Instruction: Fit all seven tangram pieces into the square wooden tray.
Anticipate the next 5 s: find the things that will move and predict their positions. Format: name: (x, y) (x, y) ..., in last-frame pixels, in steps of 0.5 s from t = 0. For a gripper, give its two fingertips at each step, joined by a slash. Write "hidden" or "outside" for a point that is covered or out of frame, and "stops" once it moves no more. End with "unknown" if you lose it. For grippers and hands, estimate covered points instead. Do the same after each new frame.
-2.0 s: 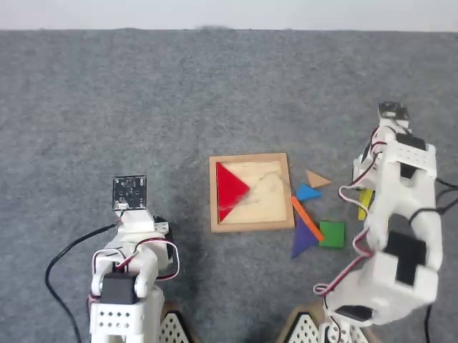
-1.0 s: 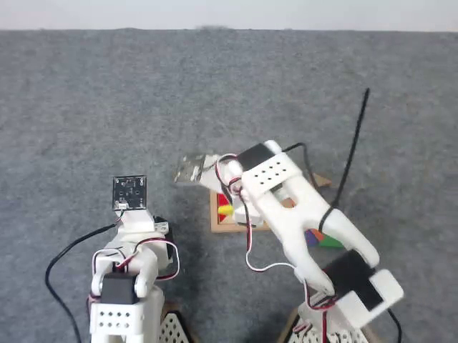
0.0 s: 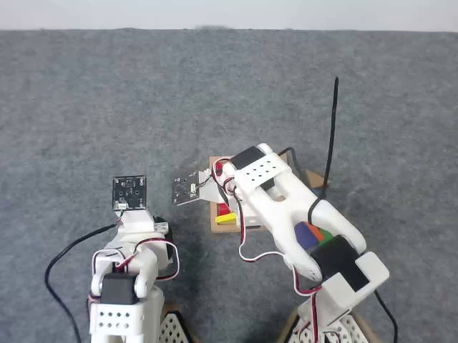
orange parallelogram: (307, 219) (307, 219) (307, 219) (307, 219) (307, 219) (307, 219) hidden (309, 218) (354, 201) (382, 208) (394, 217)
right gripper: (250, 214)/(246, 193) (255, 197)/(253, 178) (239, 188)/(247, 177) (251, 191)/(259, 181) (279, 198)/(290, 189) (308, 212)/(323, 203) (301, 225)/(317, 212) (304, 221)/(313, 214) (351, 201)/(359, 200) (378, 203)/(387, 206) (389, 209)/(400, 213)

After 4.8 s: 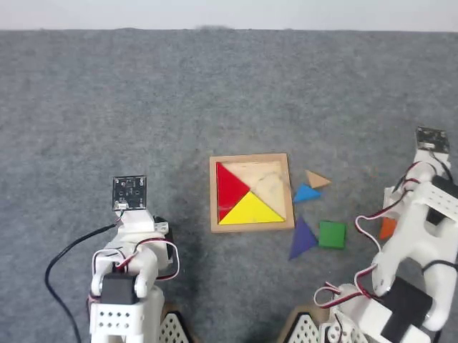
orange parallelogram: (394, 217) hidden hidden hidden (385, 209) (384, 210) (330, 188) (273, 176) (250, 173) (251, 171) (253, 170)
right gripper: (390, 209)/(399, 212) (388, 210)/(401, 215) (386, 211)/(402, 216) (379, 207)/(398, 211) (372, 203)/(394, 207) (374, 201)/(394, 207) (324, 189)/(339, 182) (270, 181)/(282, 168) (244, 178)/(256, 163) (244, 172)/(257, 159) (248, 166)/(260, 155)

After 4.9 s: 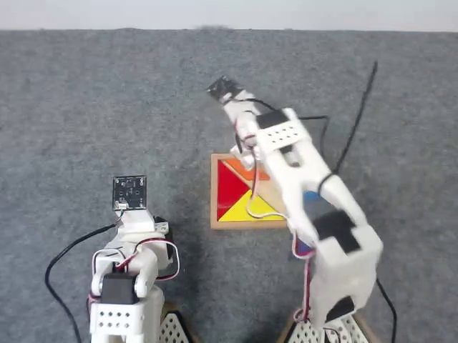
orange parallelogram: (252, 169) (255, 171) (258, 173) (263, 178) (270, 187) (276, 194) (278, 198) stops
right gripper: (247, 165)/(259, 154) (254, 170)/(264, 160) (260, 174)/(269, 166) (265, 180)/(273, 174) (268, 188)/(276, 183) (274, 191)/(282, 186) (287, 210)/(295, 206) (295, 207)/(304, 200) (301, 196)/(312, 187) (307, 185)/(320, 174) (307, 185)/(323, 171)

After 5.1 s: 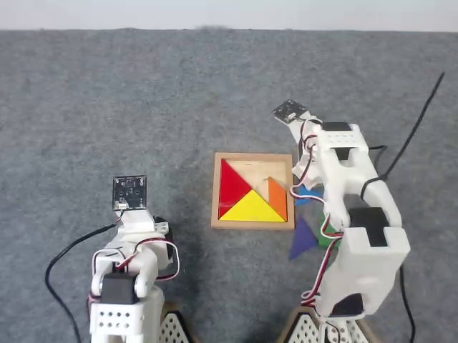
right gripper: (307, 185)/(323, 171) (314, 170)/(331, 161) (313, 180)/(330, 171) (312, 189)/(330, 179) (312, 188)/(329, 180) (313, 187)/(328, 180) (301, 181)/(315, 175) (274, 176)/(288, 170) (248, 190)/(262, 185) (247, 189)/(262, 184) (244, 185)/(263, 177)

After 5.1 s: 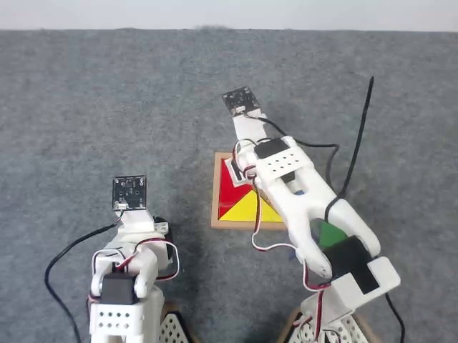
right gripper: (245, 184)/(263, 177) (250, 189)/(262, 185) (274, 188)/(286, 183) (299, 196)/(313, 191) (321, 235)/(342, 227) (317, 232)/(343, 229) (319, 232)/(348, 231) (320, 227)/(349, 227) (320, 221)/(348, 217) (318, 227)/(345, 218) (322, 229)/(346, 217)

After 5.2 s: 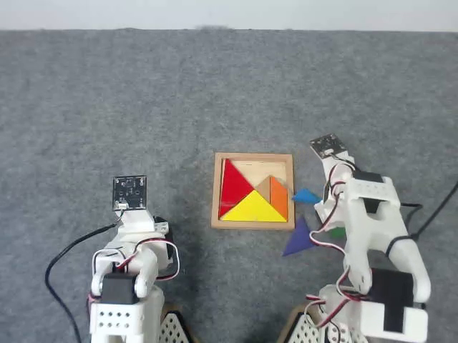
green square: (338, 226) (323, 206) hidden hidden (255, 174) (256, 170) (256, 167) hidden hidden hidden hidden
right gripper: (325, 226)/(348, 214) (308, 203)/(330, 191) (248, 182)/(268, 165) (245, 180)/(265, 163) (243, 179)/(263, 161) (245, 169)/(264, 154) (249, 163)/(266, 151) (254, 172)/(266, 163) (256, 178)/(264, 172) (243, 181)/(250, 174) (244, 185)/(251, 178)

